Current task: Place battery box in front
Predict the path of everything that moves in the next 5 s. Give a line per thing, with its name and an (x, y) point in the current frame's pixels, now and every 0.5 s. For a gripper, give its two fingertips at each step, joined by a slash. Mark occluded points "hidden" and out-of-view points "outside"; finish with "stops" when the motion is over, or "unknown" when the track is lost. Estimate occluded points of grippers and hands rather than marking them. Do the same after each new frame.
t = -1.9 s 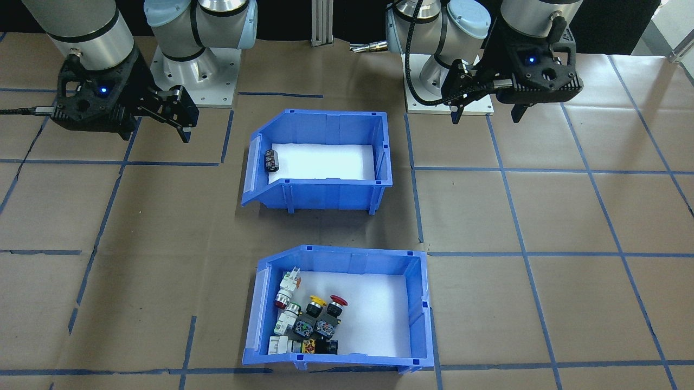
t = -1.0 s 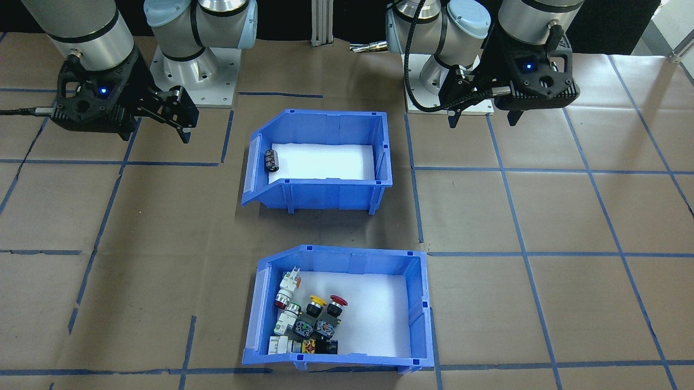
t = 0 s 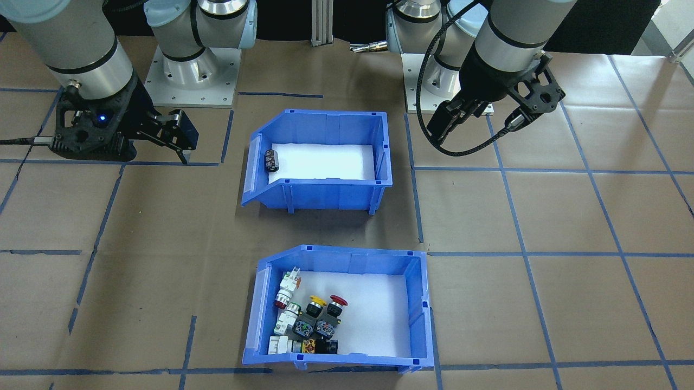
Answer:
blue bin with batteries: (320, 163) (320, 163) (320, 163) (320, 163) (320, 163) (320, 163) (320, 163) (320, 163) (325, 166) (339, 201) (356, 242)
blue bin with push buttons: (339, 309) (339, 309) (339, 309) (339, 309) (339, 309) (339, 309) (339, 310) (339, 311) (302, 319) (222, 307) (135, 291)
robot's left gripper: (472, 115)/(437, 141) (418, 100)/(395, 134) (380, 73)/(374, 110) (352, 81)/(353, 115) (340, 87)/(341, 118) (337, 92)/(339, 122) (334, 104)/(336, 129) (333, 125)/(333, 126) (334, 131)/(334, 131) (363, 153)/(363, 153) (372, 192)/(372, 192)
robot's right gripper: (186, 160)/(130, 158) (230, 200)/(171, 211) (306, 226)/(262, 261) (350, 224)/(335, 269) (361, 224)/(358, 267) (361, 239)/(360, 280) (362, 261)/(361, 268) (362, 264)/(362, 264) (337, 267)/(337, 267) (247, 278)/(247, 278) (157, 247)/(157, 247)

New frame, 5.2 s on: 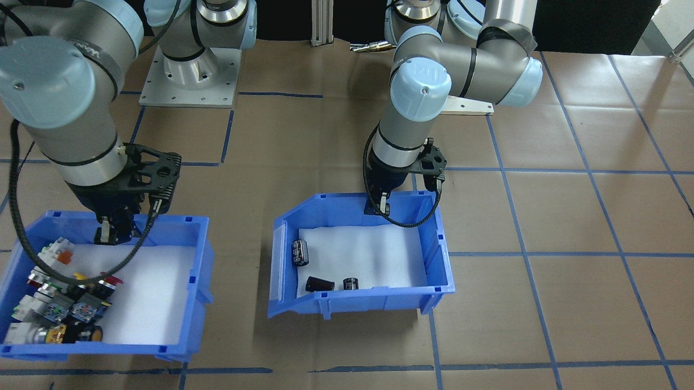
blue bin with batteries: (361, 256) (331, 306) (310, 332) (303, 338) stops
blue bin with push buttons: (106, 286) (101, 244) (103, 222) (120, 201) (159, 180) (206, 171) (245, 171) (274, 174) (284, 178) stops
robot's left gripper: (369, 212)/(369, 212) (348, 263)/(348, 265) (318, 263)/(317, 305) (327, 256)/(325, 299) (407, 192)/(387, 231) (471, 156)/(422, 168) (494, 134)/(444, 132) (488, 125)/(439, 122) (492, 125)/(442, 122) (493, 132)/(442, 130) (492, 134)/(441, 131)
robot's right gripper: (139, 233)/(139, 233) (120, 190)/(120, 190) (125, 176)/(125, 176) (139, 160)/(139, 160) (176, 138)/(176, 138) (225, 126)/(225, 126) (263, 128)/(263, 128) (295, 138)/(295, 138) (302, 142)/(302, 142) (302, 132)/(300, 148) (305, 125)/(300, 151)

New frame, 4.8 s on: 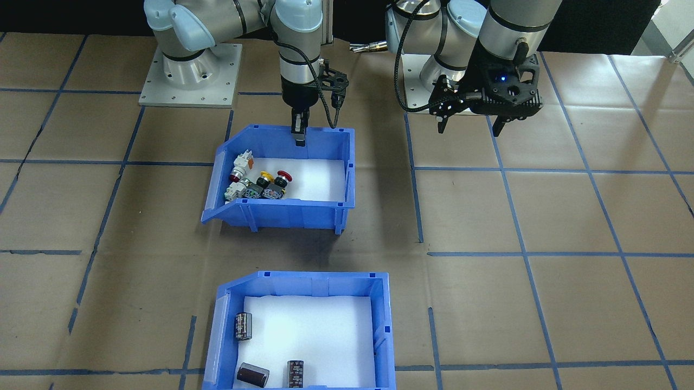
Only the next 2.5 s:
robot's right gripper: (303, 125)/(299, 151) (305, 123)/(298, 149) (275, 124)/(258, 153) (220, 133)/(176, 157) (189, 147)/(131, 154) (191, 146)/(137, 142)

